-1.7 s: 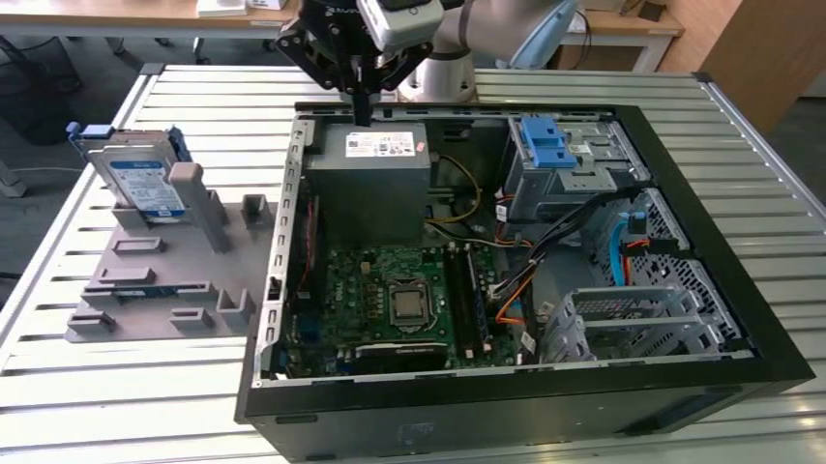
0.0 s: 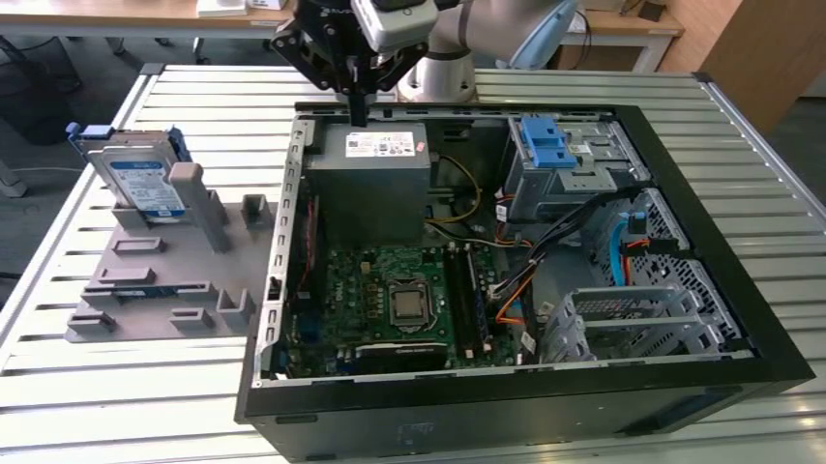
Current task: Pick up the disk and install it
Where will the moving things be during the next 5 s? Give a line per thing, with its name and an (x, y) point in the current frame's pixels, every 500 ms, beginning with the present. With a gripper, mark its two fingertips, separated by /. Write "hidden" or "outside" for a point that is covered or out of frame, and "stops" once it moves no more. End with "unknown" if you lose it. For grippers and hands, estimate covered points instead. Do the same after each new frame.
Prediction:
gripper: (360, 121)/(359, 121) (354, 123)/(354, 123) (353, 124)/(352, 124) (347, 127)/(347, 127) (332, 134)/(331, 134) (329, 135)/(329, 135) (327, 135)/(326, 135) stops

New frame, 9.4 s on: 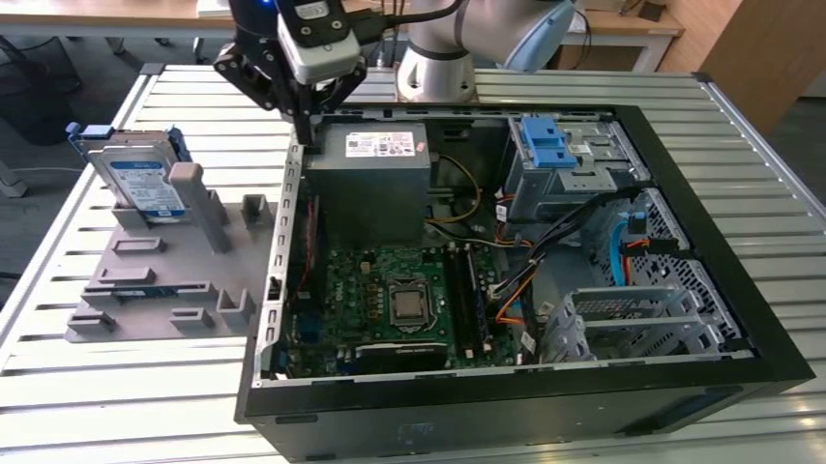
gripper: (309, 139)/(308, 139) (307, 140)/(306, 140) (306, 140)/(305, 140) (303, 141)/(303, 140) (295, 140)/(295, 140) (284, 137)/(284, 137) (272, 135)/(272, 135) (261, 135)/(260, 134) (252, 134)/(251, 134) (240, 132)/(240, 132) (231, 128)/(231, 128)

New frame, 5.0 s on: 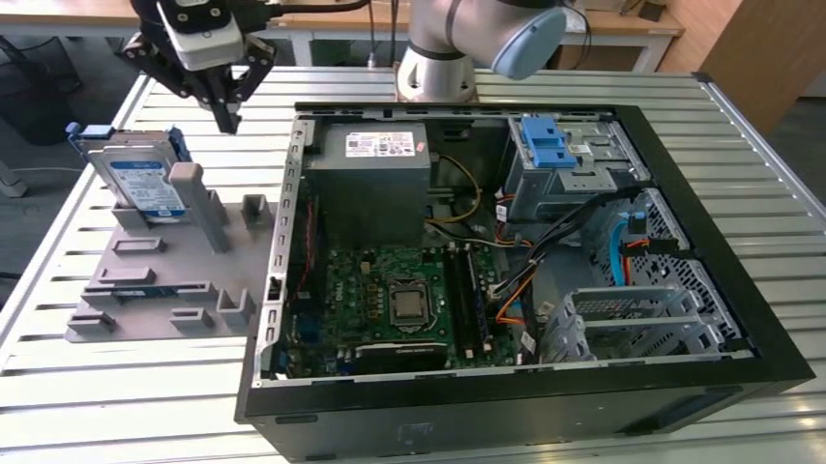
gripper: (231, 128)/(231, 128) (220, 124)/(220, 124) (201, 123)/(200, 123) (181, 123)/(180, 123) (163, 120)/(163, 120) (147, 120)/(146, 120) (137, 121)/(136, 121) (124, 121)/(124, 121) (110, 120)/(110, 120) (97, 120)/(96, 120) (95, 121)/(94, 121)

